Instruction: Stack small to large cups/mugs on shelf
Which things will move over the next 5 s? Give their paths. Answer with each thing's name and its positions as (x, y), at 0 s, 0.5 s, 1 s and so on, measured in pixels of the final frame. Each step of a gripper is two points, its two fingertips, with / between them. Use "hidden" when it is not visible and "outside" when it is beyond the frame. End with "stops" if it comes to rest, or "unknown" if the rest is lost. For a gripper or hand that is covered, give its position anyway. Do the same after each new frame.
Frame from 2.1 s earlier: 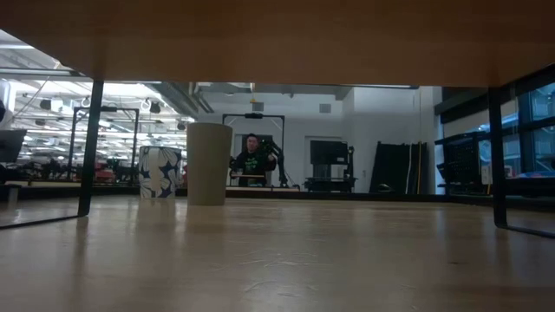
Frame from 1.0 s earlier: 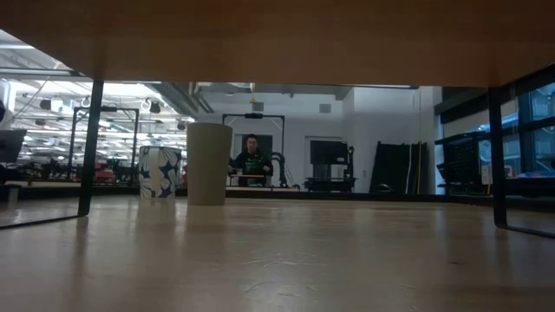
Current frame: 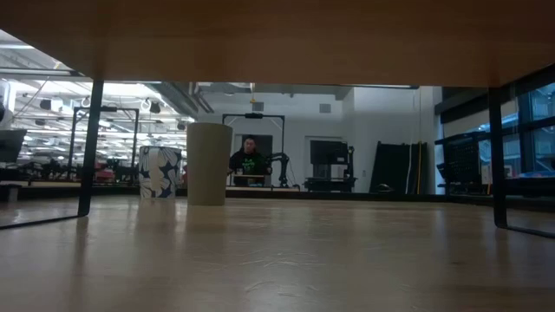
blue and white patterned mug: (160, 172) (160, 172) (160, 172) (160, 172) (160, 172) (160, 172) (160, 172) (160, 172) (157, 172) (153, 168) (149, 144)
black robot gripper: outside (141, 112)/(148, 112) (141, 126)/(150, 125) (142, 140)/(152, 139) (143, 153)/(154, 152) (144, 157)/(154, 156) (146, 159)/(155, 158) (146, 160)/(155, 158) (147, 160)/(154, 159) (146, 156)/(151, 155) (141, 131)/(145, 130)

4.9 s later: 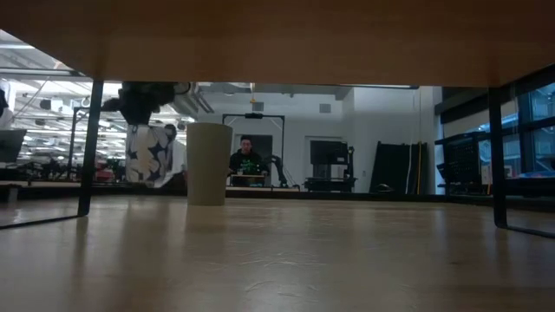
blue and white patterned mug: (147, 155) (158, 97) hidden hidden hidden hidden hidden hidden hidden hidden hidden
black robot gripper: (139, 143)/(143, 142) (148, 83)/(153, 82) outside outside outside outside outside outside outside outside outside

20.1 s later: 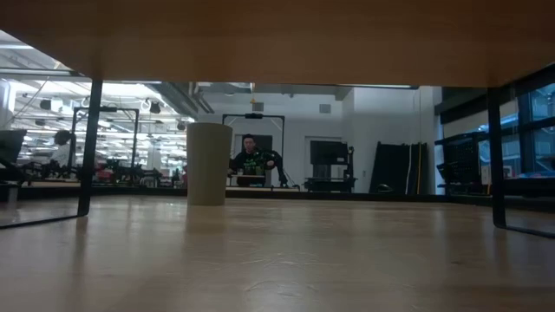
tall beige cup: (208, 164) (208, 164) (208, 164) (208, 164) (208, 164) (208, 164) (208, 164) (204, 164) (196, 147) (192, 121) hidden
black robot gripper: outside outside outside outside outside (200, 115)/(211, 113) (198, 131)/(207, 128) (193, 140)/(201, 138) (184, 124)/(189, 123) (179, 98)/(185, 97) outside

